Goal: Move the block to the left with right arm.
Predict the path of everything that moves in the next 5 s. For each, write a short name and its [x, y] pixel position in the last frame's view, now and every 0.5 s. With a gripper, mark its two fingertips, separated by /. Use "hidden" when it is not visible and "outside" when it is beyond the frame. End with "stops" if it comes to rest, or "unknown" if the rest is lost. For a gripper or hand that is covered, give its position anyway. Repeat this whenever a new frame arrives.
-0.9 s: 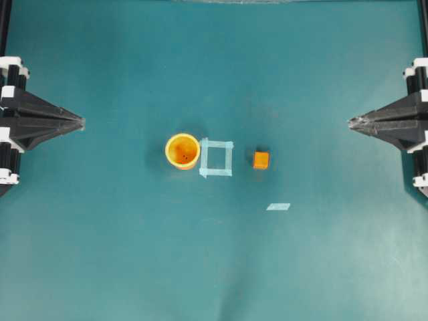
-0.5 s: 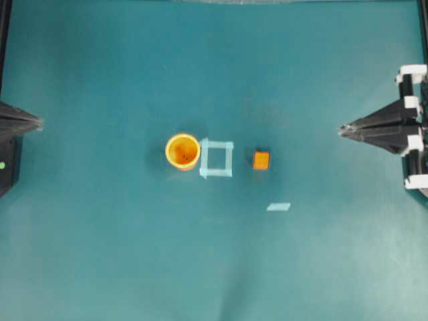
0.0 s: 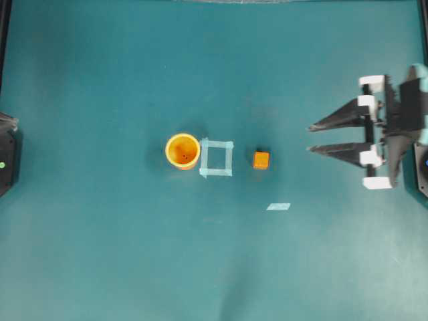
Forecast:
orange block: [261, 160] [261, 160] [261, 161] [257, 161] [226, 146] [211, 137] [170, 130] [129, 123] [91, 117] [77, 125] [63, 132]
robot's left gripper: outside outside outside outside outside outside [3, 118]/[2, 125] [3, 118]/[2, 125] [4, 117]/[3, 124] [4, 112]/[4, 119] [4, 112]/[4, 119]
robot's right gripper: [311, 159]/[310, 118] [259, 169]/[260, 130] [258, 174]/[260, 137] [258, 179]/[260, 147] [221, 161]/[223, 128] [208, 154]/[210, 120] [137, 146]/[140, 110] [97, 131]/[102, 96] [83, 134]/[87, 99] [60, 151]/[66, 116] [54, 147]/[62, 113]

